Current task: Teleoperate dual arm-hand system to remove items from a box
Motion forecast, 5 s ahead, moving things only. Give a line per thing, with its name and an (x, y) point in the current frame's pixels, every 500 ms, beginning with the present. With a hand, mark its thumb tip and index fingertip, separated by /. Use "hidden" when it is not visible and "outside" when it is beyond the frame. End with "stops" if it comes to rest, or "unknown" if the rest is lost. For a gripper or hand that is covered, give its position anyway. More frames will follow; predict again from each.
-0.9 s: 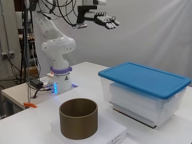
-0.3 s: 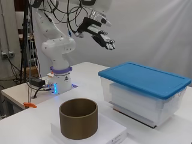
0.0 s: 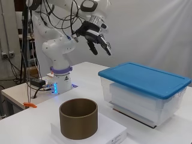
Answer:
blue plastic lid: (145, 79) (145, 79) (145, 79) (145, 78) (146, 76) (150, 71) (153, 66) (150, 66) (136, 80) stops
five-fingered robot hand: (96, 54)/(110, 53) (102, 58)/(115, 54) (106, 68)/(119, 66) (106, 66)/(118, 63) (107, 62)/(118, 59) (111, 52)/(121, 50) (115, 41)/(125, 41) (118, 39)/(126, 38) (122, 36)/(125, 32) (122, 39)/(130, 36) (132, 65)/(141, 66)

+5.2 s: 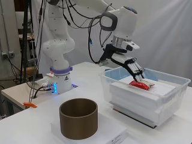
red and white snack packet: (141, 84) (141, 84) (141, 84) (142, 82) (142, 79) (140, 65) (112, 47) (68, 64) (58, 89) (70, 103) (82, 118)
five-fingered robot hand: (136, 76)/(145, 78) (138, 76)/(146, 78) (138, 78)/(146, 80) (139, 78)/(147, 79) (140, 78)/(148, 78) (136, 65)/(145, 63) (108, 47)/(113, 44) (66, 61)/(63, 60) (53, 80)/(48, 84) (59, 83)/(50, 90) (64, 86)/(52, 96)

